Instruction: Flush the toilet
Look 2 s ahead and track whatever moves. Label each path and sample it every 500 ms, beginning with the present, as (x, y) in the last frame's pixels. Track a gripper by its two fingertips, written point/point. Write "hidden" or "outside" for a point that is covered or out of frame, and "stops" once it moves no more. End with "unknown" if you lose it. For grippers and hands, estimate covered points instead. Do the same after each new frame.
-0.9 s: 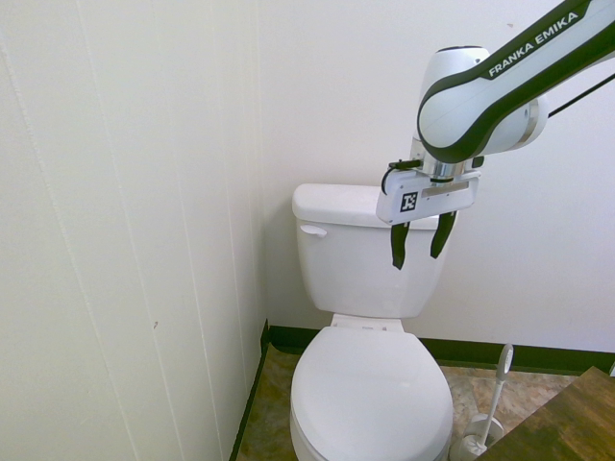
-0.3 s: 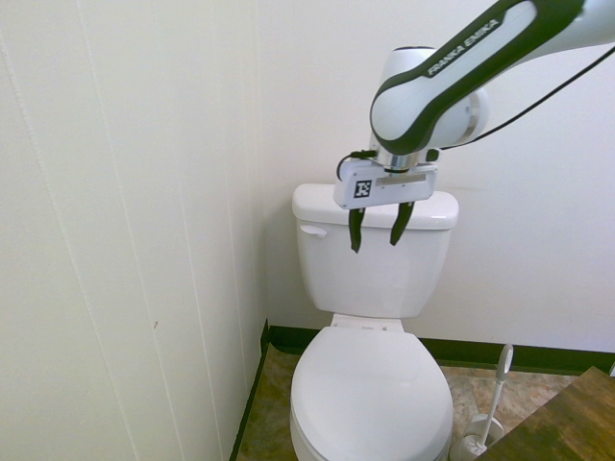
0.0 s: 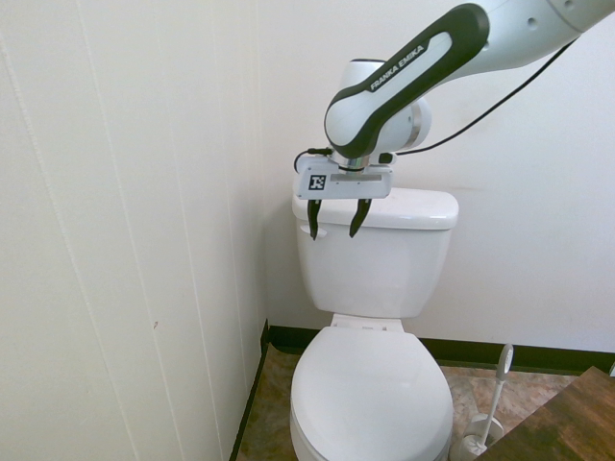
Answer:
robot gripper: (314, 240)/(352, 237) (298, 229)/(326, 228) (299, 219)/(314, 218) (304, 223)/(309, 222) (305, 231)/(307, 231)

